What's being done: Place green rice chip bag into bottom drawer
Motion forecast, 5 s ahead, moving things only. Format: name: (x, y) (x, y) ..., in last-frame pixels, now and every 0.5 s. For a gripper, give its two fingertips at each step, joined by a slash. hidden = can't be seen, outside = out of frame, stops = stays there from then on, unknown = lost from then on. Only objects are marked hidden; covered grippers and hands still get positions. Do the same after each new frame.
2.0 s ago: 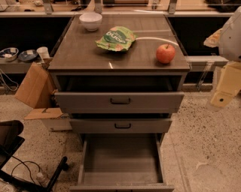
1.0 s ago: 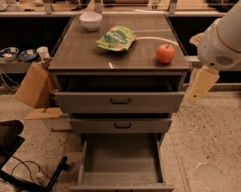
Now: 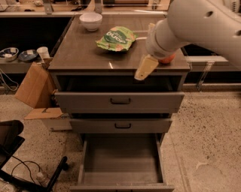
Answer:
robot gripper: (138, 78)/(150, 25) (138, 77)/(151, 22) (136, 76)/(148, 23) (130, 73)/(142, 23) (123, 70)/(137, 24) (118, 68)/(133, 25) (116, 69)/(131, 25) (117, 60)/(132, 17) (121, 47)/(137, 3) (123, 47)/(138, 1) (121, 51)/(135, 4)

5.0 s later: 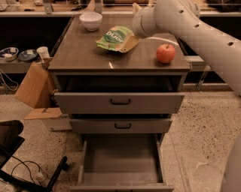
green rice chip bag: (117, 39) (117, 39) (117, 39) (117, 38) (117, 34) (117, 34) (117, 34) (128, 25) (145, 12) (168, 7) (171, 16)
robot gripper: (121, 51)/(135, 4) (119, 57)/(134, 12) (117, 60)/(132, 16) (117, 52)/(127, 24) (119, 41)/(120, 35) (119, 40)/(120, 36) (119, 40)/(120, 35) (131, 24)/(132, 19) (147, 1)/(148, 0) (171, 0)/(171, 0) (175, 5)/(176, 1)

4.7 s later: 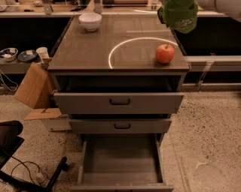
green rice chip bag: (176, 5) (168, 21) (145, 65) (121, 122) (130, 157) (145, 159) (147, 160) (141, 159) (130, 156) (128, 158) (127, 159)
robot gripper: (178, 0)/(179, 0) (174, 8)/(175, 2) (151, 53)/(152, 45) (128, 113)/(129, 106) (137, 151)/(140, 145) (150, 153)/(153, 149) (151, 154)/(153, 151) (143, 154)/(146, 150) (131, 150)/(133, 147) (127, 150)/(132, 146) (124, 150)/(130, 145)

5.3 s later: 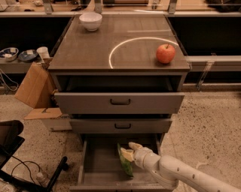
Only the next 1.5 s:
green rice chip bag: (126, 160) (110, 172) stops
robot gripper: (121, 150)/(130, 144) (115, 157)/(139, 140) (121, 158)/(148, 139) (127, 158)/(155, 139)

